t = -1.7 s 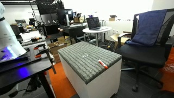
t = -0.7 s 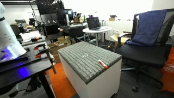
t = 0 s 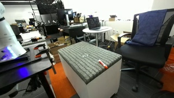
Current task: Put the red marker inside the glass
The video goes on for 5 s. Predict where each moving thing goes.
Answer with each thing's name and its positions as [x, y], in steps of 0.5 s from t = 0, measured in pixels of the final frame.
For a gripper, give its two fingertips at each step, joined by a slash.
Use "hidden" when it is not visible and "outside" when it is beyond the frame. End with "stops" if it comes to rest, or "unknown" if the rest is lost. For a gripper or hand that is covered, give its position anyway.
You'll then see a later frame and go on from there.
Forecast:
gripper: outside outside outside [100, 4]/[86, 10] [102, 16]/[89, 21] [101, 19]/[88, 23] [101, 24]/[88, 28] [104, 32]/[91, 35] [105, 39]/[94, 41] [106, 46]/[95, 48] [105, 50]/[95, 51]

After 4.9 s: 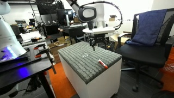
red and white marker: [103, 64] [103, 64] [103, 64] [103, 64] [103, 64] [103, 64] [103, 64] [103, 64] [104, 64] [105, 64] [107, 59]
gripper: [105, 50]/[95, 51] [107, 53]/[96, 55] [109, 56]/[98, 58] [109, 59]/[99, 60] [108, 60]/[98, 61] [107, 61]/[97, 62] [107, 63]/[98, 63] [107, 63]/[99, 64] [105, 64]/[102, 65] [105, 64]/[103, 64] [108, 59]/[106, 59]

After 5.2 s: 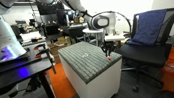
red and white marker: [108, 57] [106, 50] [102, 45] [98, 41] [95, 37] [92, 35] [89, 36] [88, 37] [87, 39] [87, 41] [86, 43]
gripper: [109, 56]/[107, 57] [107, 51]/[105, 51] [104, 45]/[102, 45] [100, 41]/[98, 41] [95, 38]/[93, 38] [92, 37]/[90, 36] [90, 37]/[88, 36] [89, 38]/[87, 38] [88, 40]/[87, 39] [88, 42]/[86, 42] [87, 43]/[85, 43]

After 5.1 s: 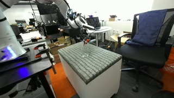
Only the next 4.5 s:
red and white marker: [86, 43] [85, 43] [85, 42] [85, 42] [85, 43] [85, 43] [85, 51] stops
gripper: [86, 44]/[85, 43] [86, 44]/[85, 43] [87, 43]/[85, 42] [87, 43]/[85, 43] [87, 43]/[85, 43] [86, 43]/[85, 43] [88, 44]/[83, 42] [89, 43]/[82, 41] [92, 38]/[84, 36] [93, 32]/[85, 32]

